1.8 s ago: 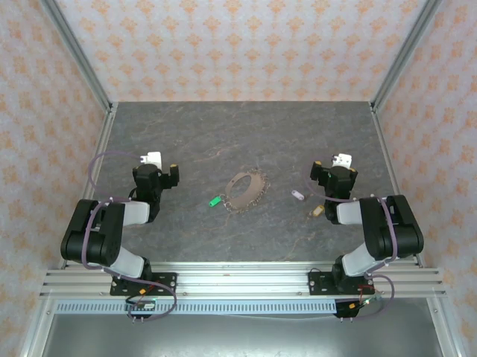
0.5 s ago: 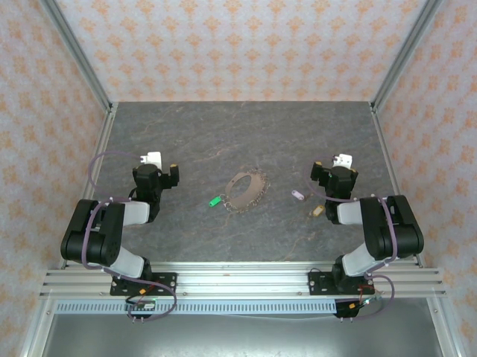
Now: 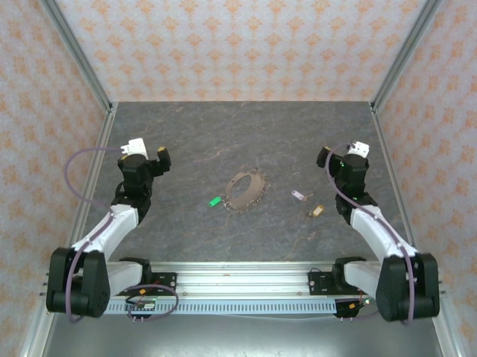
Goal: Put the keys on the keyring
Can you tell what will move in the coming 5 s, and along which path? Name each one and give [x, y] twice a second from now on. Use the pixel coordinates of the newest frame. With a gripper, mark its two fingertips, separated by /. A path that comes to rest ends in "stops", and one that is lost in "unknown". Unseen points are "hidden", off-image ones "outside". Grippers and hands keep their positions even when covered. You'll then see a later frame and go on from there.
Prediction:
robot's left gripper: [132, 156]/[160, 150] [131, 171]/[154, 156] [180, 184]/[200, 173] [216, 173]/[232, 169] [225, 180]/[239, 178] [227, 183]/[236, 182] [228, 186]/[233, 185] [228, 186]/[233, 185] [222, 184]/[233, 183] [221, 182]/[231, 180] [225, 185]/[231, 184]
robot's right gripper: [328, 150]/[354, 159] [312, 165]/[332, 178] [294, 169]/[306, 180] [270, 176]/[280, 183] [266, 176]/[274, 182] [263, 178]/[270, 184] [260, 177]/[266, 182] stops

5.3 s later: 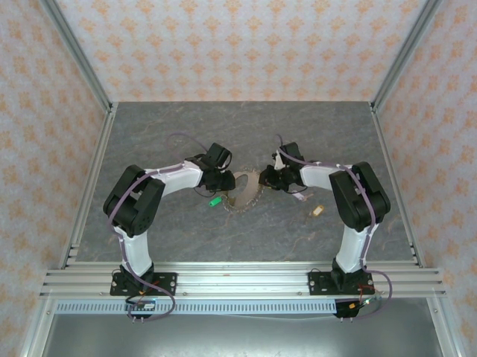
metal keyring plate with small rings: [243, 190] [241, 190] [241, 190] [240, 189] [239, 189] [239, 188] [239, 184] [238, 177] [239, 170] [234, 163] [228, 160]
key with green tag: [216, 201] [215, 201] [212, 201] [212, 201] [212, 201] [212, 202] [213, 201] [218, 196] [222, 192] [219, 188] [210, 187]
robot's left gripper: [227, 186]/[232, 186] [227, 186]/[233, 185] [216, 177]/[232, 175] [214, 182]/[228, 178] [221, 186]/[228, 184] [221, 186]/[228, 184] [215, 180]/[230, 176] [222, 175]/[232, 170] [228, 162]/[230, 161] [228, 157]/[228, 157] [220, 151]/[220, 151]
robot's right gripper: [260, 182]/[262, 183] [257, 181]/[258, 182] [261, 182]/[261, 182] [259, 179]/[259, 179] [255, 176]/[256, 177] [255, 179]/[256, 179] [258, 175]/[258, 175] [255, 168]/[255, 168] [257, 163]/[257, 163] [260, 157]/[261, 158] [284, 154]/[289, 153]

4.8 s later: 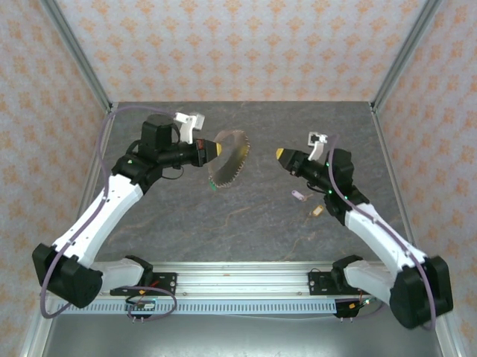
metal keyring plate with small rings: [229, 158] [226, 162] [223, 166] [222, 167] [222, 166] [223, 166] [223, 167] [223, 166] [224, 165] [224, 174] [225, 186]
key with green tag: [213, 186] [204, 188] [198, 192] [198, 192] [198, 191] [198, 192] [198, 192] [200, 192] [202, 193] [208, 204] [213, 214]
robot's left gripper: [220, 148]/[220, 148] [219, 156]/[219, 156] [216, 156]/[216, 156] [215, 156]/[215, 156] [215, 156]/[215, 156] [216, 156]/[216, 156] [216, 156]/[216, 156] [216, 156]/[216, 156] [216, 155]/[216, 155] [216, 157]/[219, 159] [222, 164]/[224, 165]
robot's right gripper: [278, 151]/[283, 152] [266, 173]/[269, 170] [247, 187]/[250, 183] [242, 184]/[245, 179] [238, 179]/[241, 175] [238, 178]/[242, 173] [238, 175]/[242, 171] [238, 174]/[240, 171] [241, 171]/[241, 171] [243, 173]/[243, 173] [246, 184]/[246, 184]

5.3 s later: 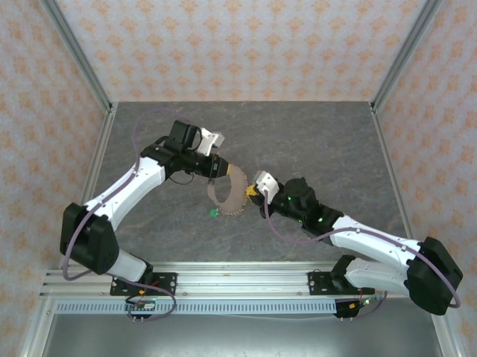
metal keyring plate with small rings: [228, 190] [228, 198] [228, 206] [228, 213] [233, 209] [231, 207] [224, 207] [222, 204] [230, 196] [235, 198] [240, 203]
key with green tag: [214, 213] hidden hidden hidden [237, 231] hidden hidden [224, 232] [221, 219] [230, 222] [242, 231]
robot's left gripper: [226, 168]/[229, 169] [219, 175]/[225, 176] [204, 159]/[211, 160] [178, 160]/[189, 159] [178, 159]/[187, 158] [177, 158]/[187, 158] [176, 158]/[186, 157] [175, 157]/[185, 157] [187, 158]/[196, 159] [191, 157]/[199, 158] [200, 161]/[208, 164]
robot's right gripper: [248, 190]/[248, 190] [249, 200]/[249, 200] [240, 199]/[240, 199] [226, 218]/[226, 218] [228, 216]/[228, 216] [227, 203]/[227, 203] [222, 200]/[222, 200] [222, 197]/[222, 197] [234, 185]/[234, 185] [243, 182]/[243, 182] [244, 193]/[244, 193]

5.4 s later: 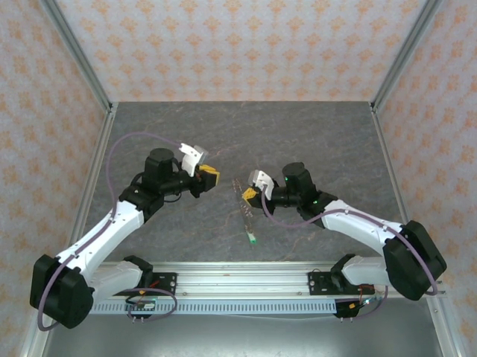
key with green tag: [251, 237] [236, 233] [233, 232] [233, 231] [235, 231] stops
robot's left gripper: [215, 171]/[219, 175] [232, 195]/[232, 195] [241, 201]/[241, 201] [244, 200]/[244, 200] [243, 202]/[243, 202] [244, 201]/[244, 202] [243, 199]/[243, 201] [239, 195]/[240, 198] [241, 198]/[242, 203] [242, 197]/[243, 202] [244, 198]/[244, 199]

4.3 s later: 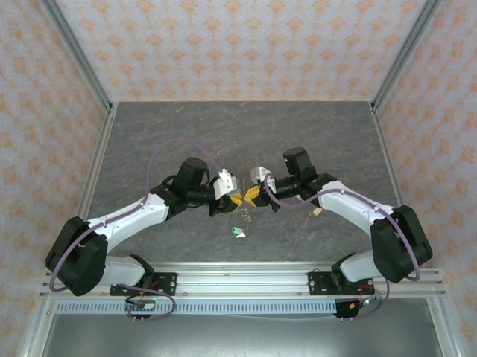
metal keyring plate with small rings: [245, 203] [245, 202] [245, 202] [240, 198] [236, 196] [232, 195] stops
key with green tag: [238, 232] [238, 231] [238, 231] [239, 227] [240, 225] stops
robot's left gripper: [242, 198]/[243, 203] [243, 195]/[244, 200] [244, 198]/[244, 198] [241, 190]/[241, 190] [234, 188]/[234, 188] [231, 188]/[231, 188] stops
robot's right gripper: [246, 199]/[246, 199] [245, 198]/[245, 198] [245, 199]/[245, 196] [261, 185]/[263, 181] [306, 174]/[314, 176] [296, 194]/[305, 197] [299, 196]/[304, 198] [298, 198]/[304, 200] [302, 198]/[304, 198] stops

